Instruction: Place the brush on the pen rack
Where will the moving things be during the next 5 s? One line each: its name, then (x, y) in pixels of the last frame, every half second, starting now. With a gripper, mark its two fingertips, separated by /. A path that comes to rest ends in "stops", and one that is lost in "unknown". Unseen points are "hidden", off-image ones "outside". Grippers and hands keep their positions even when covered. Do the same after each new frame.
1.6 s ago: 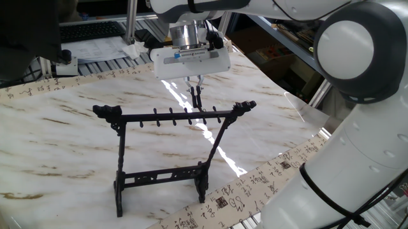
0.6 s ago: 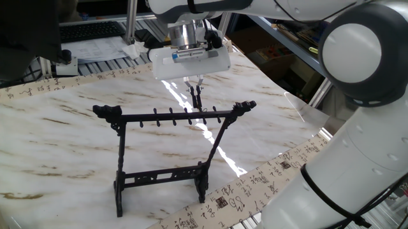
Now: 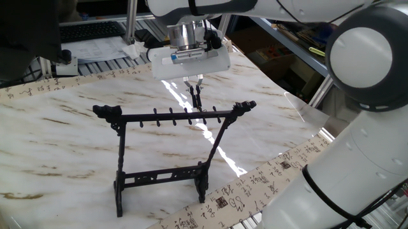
calligraphy brush: (198, 107) (196, 108) (194, 109) (194, 111) (194, 114) (193, 115) (192, 113) (190, 109) (191, 107) stops
gripper: (198, 107)/(198, 107) (198, 107)/(197, 107) (197, 107)/(197, 107) (194, 110)/(194, 110) (195, 114)/(194, 114) (194, 114)/(193, 114) (193, 114)/(193, 114) (191, 110)/(191, 110) (191, 107)/(191, 107) stops

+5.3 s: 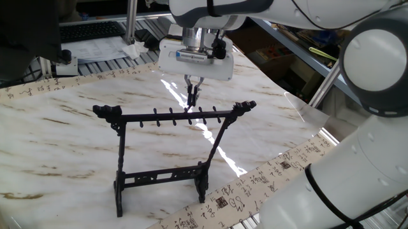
calligraphy brush: (191, 105) (189, 104) (188, 101) (187, 101) (186, 97) (187, 95) (187, 82) (184, 73) (181, 73) (182, 80) (183, 83)
gripper: (192, 106)/(192, 106) (191, 105)/(191, 105) (190, 102)/(190, 102) (190, 102)/(189, 102) (189, 100)/(188, 99) (189, 97)/(189, 97) (189, 85)/(188, 84) (185, 72)/(185, 72) (180, 72)/(180, 72) (181, 79)/(181, 79) (184, 83)/(184, 83)

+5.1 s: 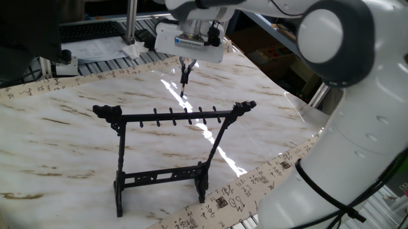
calligraphy brush: (184, 84) (185, 84) (186, 85) (187, 87) (186, 87) (183, 88) (178, 91) (178, 93) (177, 96) (177, 98) (177, 102)
gripper: (185, 84)/(184, 84) (186, 85)/(185, 85) (187, 90)/(187, 90) (188, 90)/(188, 90) (187, 90)/(186, 90) (186, 91)/(185, 91) (181, 94)/(180, 94) (180, 95)/(179, 95) (178, 99)/(177, 99) (179, 101)/(178, 101) (179, 103)/(178, 103)

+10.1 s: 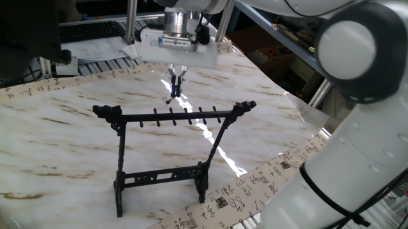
calligraphy brush: (175, 96) (175, 97) (176, 98) (176, 101) (176, 101) (176, 101) (177, 101) (178, 101) (179, 103) (180, 105) (180, 108)
gripper: (177, 99)/(176, 99) (178, 96)/(177, 96) (178, 100)/(177, 100) (178, 102)/(178, 101) (178, 102)/(177, 102) (178, 102)/(177, 102) (178, 101)/(177, 101) (181, 101)/(180, 101) (181, 104)/(180, 104) (181, 105)/(180, 105) (182, 109)/(181, 109)

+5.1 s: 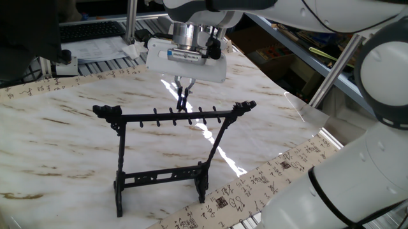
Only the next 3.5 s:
calligraphy brush: (180, 109) (181, 111) (181, 114) (181, 117) (182, 121) (181, 123) stops
gripper: (182, 110)/(181, 110) (182, 111)/(182, 111) (182, 112)/(182, 112) (183, 116)/(183, 116) (182, 122)/(182, 122) (182, 125)/(182, 124) stops

